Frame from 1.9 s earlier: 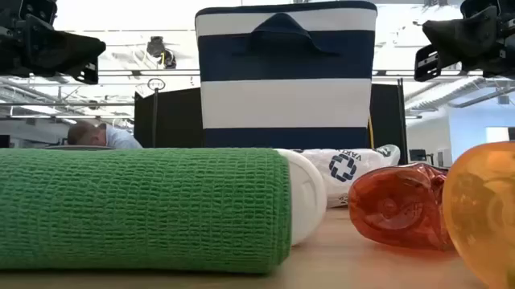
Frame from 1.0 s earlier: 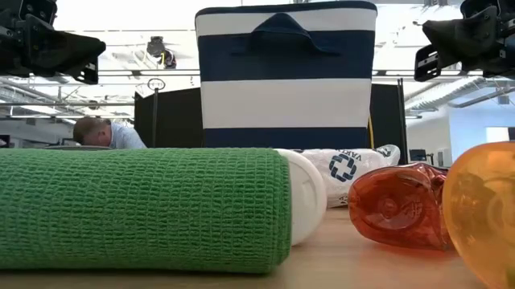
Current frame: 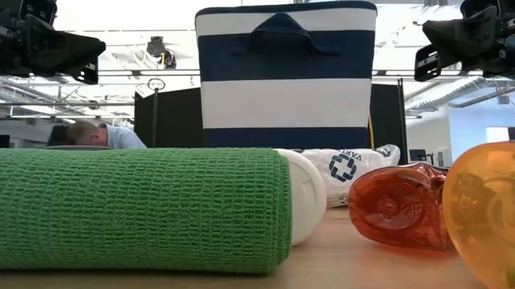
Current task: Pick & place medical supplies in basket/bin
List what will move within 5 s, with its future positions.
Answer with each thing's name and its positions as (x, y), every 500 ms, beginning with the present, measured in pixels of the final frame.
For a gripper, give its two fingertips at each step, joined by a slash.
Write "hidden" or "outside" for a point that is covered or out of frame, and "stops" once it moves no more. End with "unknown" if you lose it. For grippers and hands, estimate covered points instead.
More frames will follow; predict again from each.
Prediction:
robot's left gripper: (103, 46)/(98, 43) (103, 45)/(98, 43) (103, 46)/(98, 43) (102, 29)/(97, 25) (99, 15)/(94, 10) outside (157, 32)/(154, 29) (137, 114)/(91, 105) (142, 167)/(44, 170) (154, 177)/(90, 183) (140, 175)/(109, 179)
robot's right gripper: (425, 35)/(425, 35) (425, 34)/(425, 34) (425, 34)/(425, 34) (425, 34)/(425, 34) (426, 31)/(426, 31) (425, 32)/(425, 32) (424, 32)/(424, 32) (404, 40)/(404, 40) stops

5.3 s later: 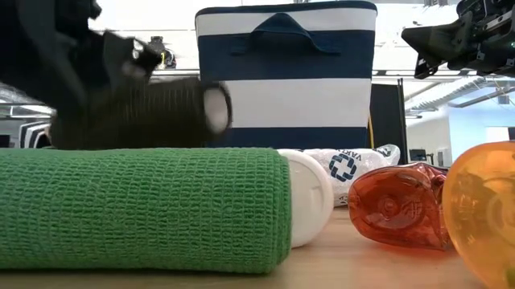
dark olive bandage roll: (142, 117) hidden hidden (107, 40) hidden hidden hidden hidden hidden hidden hidden
robot's left gripper: (133, 115)/(106, 112) outside outside (112, 63)/(102, 56) outside outside (289, 57)/(291, 55) (302, 111)/(304, 109) (293, 156)/(293, 156) (291, 169)/(291, 170) (310, 101)/(310, 99)
robot's right gripper: (404, 41)/(404, 41) (404, 41)/(404, 41) (404, 41)/(404, 41) (401, 43)/(401, 43) (398, 49)/(398, 49) stops

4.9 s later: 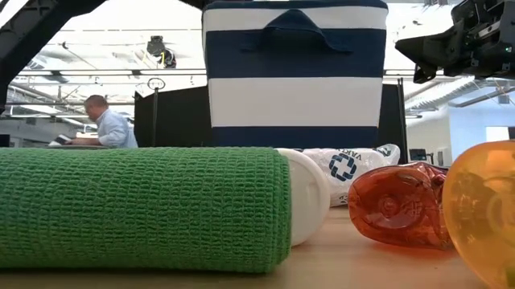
red translucent bottle: (405, 206) (405, 206) (405, 206) (405, 206) (405, 206) (405, 206) (405, 206) (405, 206) (404, 206) (403, 206) (454, 49)
robot's left gripper: (310, 122)/(311, 121) outside outside outside (137, 55)/(137, 55) (138, 62)/(138, 62) (139, 64)/(138, 64) (138, 70)/(138, 70) (138, 73)/(138, 73) stops
robot's right gripper: (398, 51)/(398, 51) (398, 51)/(398, 51) (398, 51)/(398, 51) (398, 50)/(398, 50) (397, 56)/(397, 56) outside outside outside/(378, 6) (513, 139)/(429, 141) (484, 186)/(422, 178) (475, 24)/(432, 40)

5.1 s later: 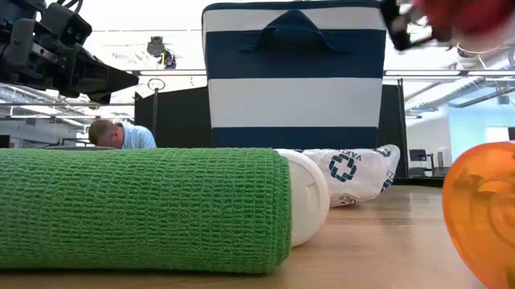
robot's right gripper: outside outside outside outside outside (268, 79)/(268, 80) (269, 136)/(268, 136) (288, 173)/(286, 172) (281, 163)/(280, 161) (277, 57)/(279, 60) outside

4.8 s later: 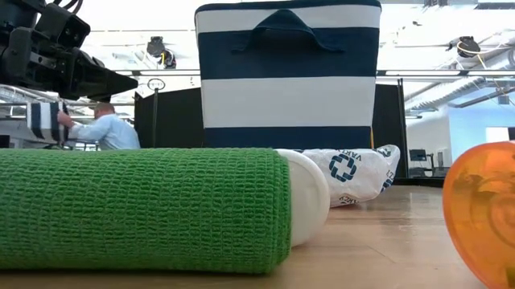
green bandage roll: (140, 210) (140, 210) (140, 210) (140, 210) (140, 210) (140, 210) (140, 210) (140, 210) (140, 209) (140, 206) (133, 4)
robot's left gripper: (137, 80)/(137, 80) (137, 80)/(137, 80) (137, 80)/(137, 80) (137, 80)/(137, 80) (137, 86)/(136, 86) (140, 24)/(140, 24) outside outside (151, 166)/(14, 156) (174, 197)/(129, 205) (158, 25)/(137, 13)
robot's right gripper: outside outside outside (412, 8)/(412, 8) (407, 26)/(407, 26) (407, 26)/(407, 26) (407, 27)/(407, 27) (407, 28)/(407, 28) (403, 37)/(403, 37) (398, 49)/(398, 49) (397, 48)/(397, 48)

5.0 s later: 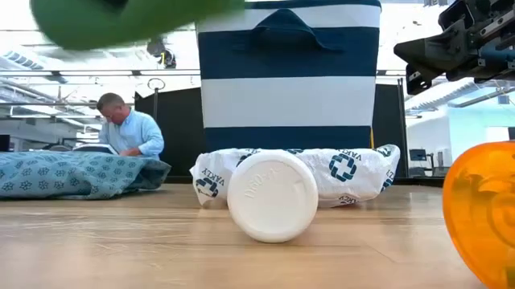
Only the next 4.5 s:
green bandage roll: (133, 4) hidden hidden (130, 52) hidden hidden hidden hidden hidden hidden
robot's left gripper: (158, 25)/(137, 13) outside (136, 14)/(130, 6) (138, 55)/(134, 49) outside outside (288, 79)/(289, 78) (298, 135)/(299, 134) (301, 164)/(301, 163) (300, 131)/(300, 129)
robot's right gripper: (397, 48)/(397, 48) (397, 48)/(397, 48) (396, 49)/(396, 49) (396, 40)/(396, 40) (397, 30)/(397, 30) (397, 22)/(397, 22) (397, 24)/(397, 24) (396, 31)/(396, 31) stops

